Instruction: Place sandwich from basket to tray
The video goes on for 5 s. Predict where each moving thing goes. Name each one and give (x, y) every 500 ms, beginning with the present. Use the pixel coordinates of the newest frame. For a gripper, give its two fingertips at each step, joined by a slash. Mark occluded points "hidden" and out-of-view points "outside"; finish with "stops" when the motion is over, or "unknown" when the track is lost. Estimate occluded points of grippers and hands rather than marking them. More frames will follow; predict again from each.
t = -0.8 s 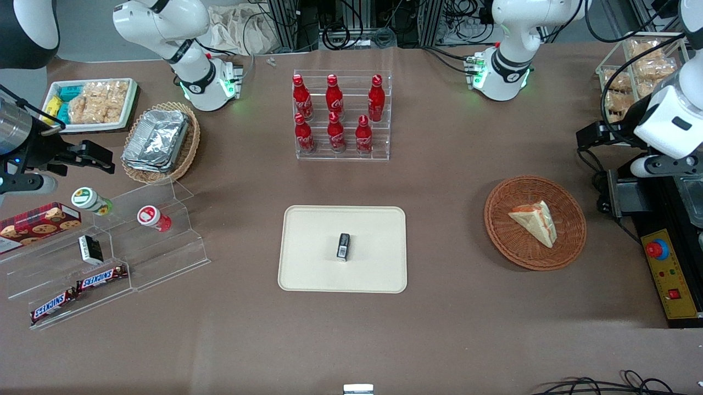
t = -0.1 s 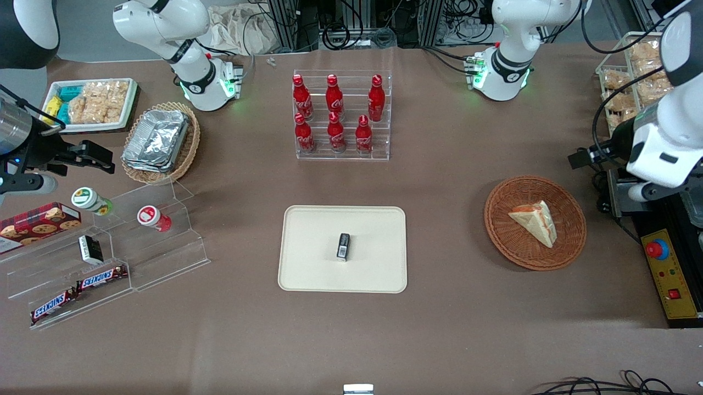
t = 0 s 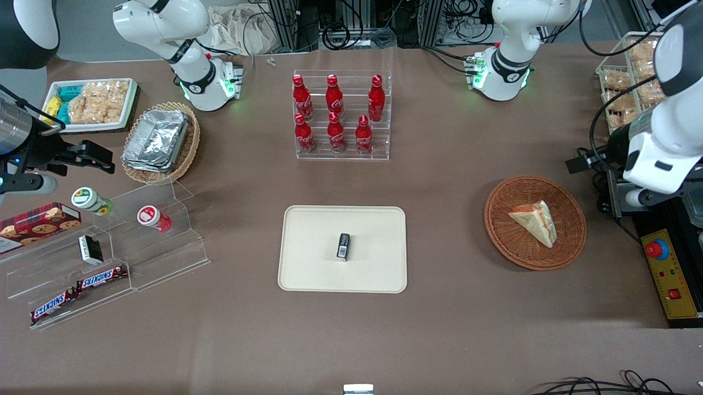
triangular wrapped sandwich: (536, 223) (536, 223) (536, 223) (538, 223) (543, 211) (489, 211) (418, 234) (394, 244) stops
gripper: (573, 174)/(612, 158) (556, 211)/(580, 189) (530, 225)/(548, 203) (528, 224)/(536, 214) (548, 205)/(556, 197) (484, 195)/(492, 193) (415, 215)/(422, 216) (394, 229)/(400, 230) (388, 237)/(404, 240) (385, 249)/(416, 250) (443, 236)/(480, 233)

